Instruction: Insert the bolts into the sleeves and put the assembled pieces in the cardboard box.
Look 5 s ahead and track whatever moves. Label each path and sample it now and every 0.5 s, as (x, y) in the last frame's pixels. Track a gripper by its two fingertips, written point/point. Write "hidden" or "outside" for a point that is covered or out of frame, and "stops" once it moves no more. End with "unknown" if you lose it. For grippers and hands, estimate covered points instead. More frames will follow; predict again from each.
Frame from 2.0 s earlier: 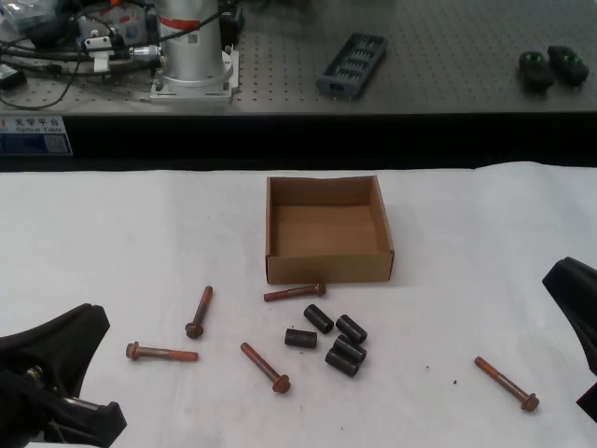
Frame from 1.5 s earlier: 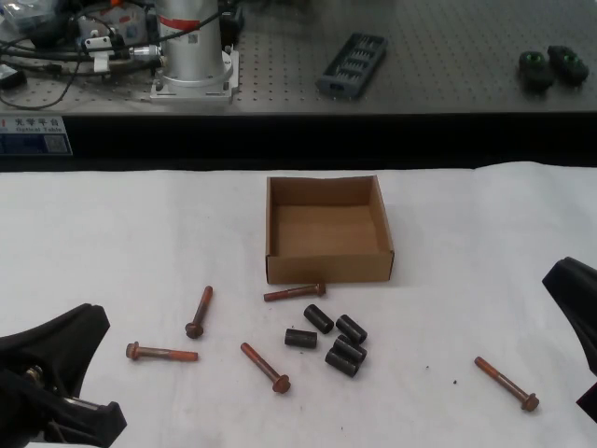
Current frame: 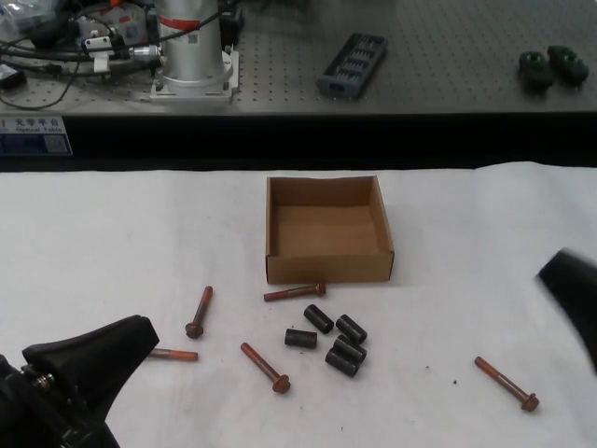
robot's left gripper: (136, 335)/(139, 336) (103, 313)/(107, 314) outside outside outside outside outside outside outside outside outside
robot's right gripper: (550, 270)/(552, 269) (448, 199)/(451, 198) (281, 267)/(283, 265) (187, 314)/(188, 312) (193, 356)/(194, 353) (176, 338)/(176, 335) (166, 342)/(166, 332) (156, 340)/(158, 324) (149, 346)/(152, 325) (140, 342)/(143, 326) (160, 353)/(163, 338)

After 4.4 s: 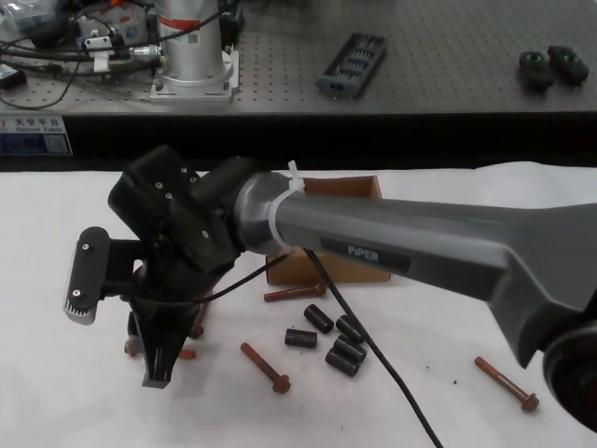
rusty flange bolt: (160, 350) (160, 350) (163, 349) (165, 348) (165, 349) (164, 351) (161, 362) (184, 347) (262, 319) (354, 289) (465, 284)
robot's left gripper: outside outside outside outside outside outside outside outside outside (125, 265)/(149, 281) (253, 330)/(263, 355)
robot's right gripper: (141, 339)/(144, 323) (153, 351)/(156, 336) (169, 355)/(173, 340) (180, 349)/(181, 343) (181, 357)/(184, 340) (171, 361)/(173, 348) (163, 373)/(165, 362) (176, 359)/(177, 355) (265, 235)/(266, 232) (367, 270)/(370, 266) (504, 271)/(506, 269)

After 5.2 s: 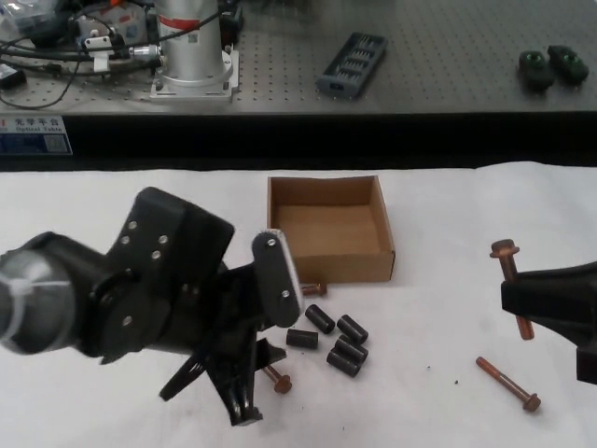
rusty flange bolt: (514, 288) (515, 292) (515, 292) (515, 292) (512, 311) (512, 303) (501, 260) (458, 218) (418, 253) (393, 274) (391, 282)
black cylindrical sleeve: (301, 339) (301, 339) (301, 339) (301, 339) (304, 342) (310, 345) (317, 318) (322, 273) (363, 327) (387, 361) (386, 359)
robot's left gripper: (264, 335)/(271, 361) (286, 319)/(286, 345) (290, 324)/(288, 349) (299, 336)/(295, 361) (306, 348)/(303, 365) (309, 353)/(307, 368) (327, 286)/(333, 300) (302, 281)/(315, 289) (353, 337)/(366, 345) (374, 367)/(388, 377) (373, 370)/(387, 380)
robot's right gripper: (521, 291)/(523, 289) (520, 291)/(523, 289) (520, 292)/(523, 290) (520, 291)/(523, 289) (518, 310)/(521, 308) (518, 309)/(521, 307) (515, 268)/(517, 266) (467, 199)/(468, 198) (438, 246)/(438, 245) (391, 278)/(391, 277) (388, 287)/(387, 286)

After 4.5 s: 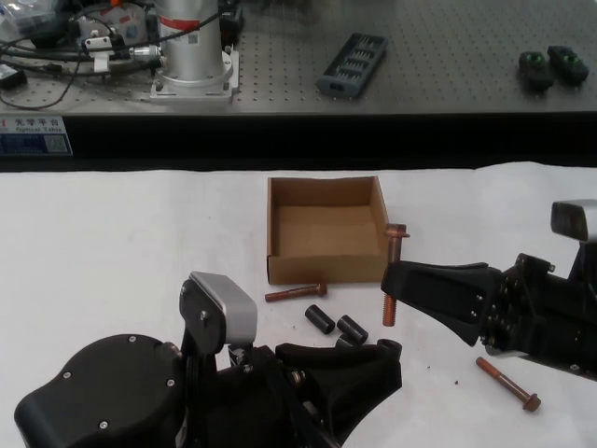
rusty flange bolt: (393, 274) (391, 282) (390, 289) (392, 290) (387, 299) (351, 332) (338, 321) (336, 333) (337, 336) (338, 318) (339, 287)
black cylindrical sleeve: (387, 361) (386, 359) (385, 357) (384, 357) (380, 337) (352, 318) (338, 307) (337, 320) (339, 323) (340, 307) (342, 278)
robot's left gripper: (374, 367)/(388, 377) (373, 370)/(387, 380) (371, 362)/(386, 371) (366, 357)/(379, 364) (365, 342)/(377, 347) (345, 327)/(358, 331) (328, 311)/(343, 315) (325, 321)/(340, 326) (328, 326)/(343, 331) (316, 321)/(331, 326) (335, 287)/(348, 291)
robot's right gripper: (391, 278)/(391, 277) (388, 287)/(387, 286) (387, 291)/(387, 291) (390, 296)/(389, 296) (388, 302)/(387, 302) (394, 319)/(383, 315) (390, 316)/(383, 314) (384, 318)/(382, 318) (398, 296)/(398, 297) (401, 302)/(401, 303) (399, 306)/(399, 307)

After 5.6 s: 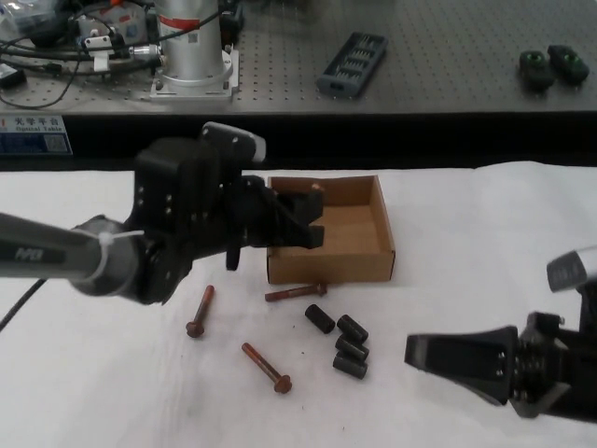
rusty flange bolt: (309, 212) (313, 222) (319, 238) (320, 239) (320, 239) (320, 239) (320, 239) (320, 239) (320, 239) hidden hidden
black cylindrical sleeve: (312, 205) (317, 217) (317, 240) (318, 241) (318, 241) (318, 241) (318, 241) (318, 241) (318, 241) hidden hidden
rusty flange bolt: (267, 369) (267, 369) (267, 369) (267, 369) (267, 369) (267, 369) (267, 369) hidden (304, 360) stops
robot's left gripper: (311, 209)/(321, 212) (313, 220)/(325, 225) (282, 186)/(304, 205) (244, 262)/(244, 294) (265, 329)/(255, 353) (265, 364)/(249, 386) (266, 370)/(248, 391) (261, 383)/(252, 394) (313, 357)/(315, 367) (313, 303)/(319, 311) (298, 336)/(301, 366)
robot's right gripper: (414, 359)/(413, 360) (417, 362)/(417, 362) (418, 362)/(417, 362) (432, 345)/(431, 346) (432, 348)/(431, 349) (433, 356)/(431, 356) (433, 356)/(432, 356) stops

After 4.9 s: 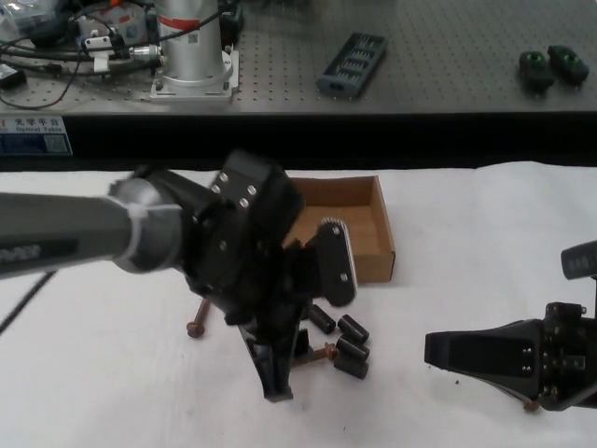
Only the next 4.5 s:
rusty flange bolt: (304, 358) (304, 358) (304, 357) (306, 369) (306, 368) (300, 365) (298, 364) (298, 361) (279, 288) (273, 220)
robot's left gripper: (299, 323)/(303, 353) (295, 354)/(296, 379) (309, 350)/(311, 374) (317, 366)/(319, 381) (313, 369)/(314, 376) (306, 366)/(307, 374) (298, 362)/(298, 379) (295, 368)/(295, 377) (280, 303)/(284, 310) (275, 215)/(281, 220)
robot's right gripper: (433, 351)/(432, 351) (433, 351)/(432, 352) (433, 351)/(432, 352) (434, 354)/(432, 354) (434, 354)/(432, 355) (434, 354)/(432, 355) (434, 356)/(433, 356) (434, 358)/(433, 358) (434, 358)/(433, 358) (396, 275)/(396, 276)

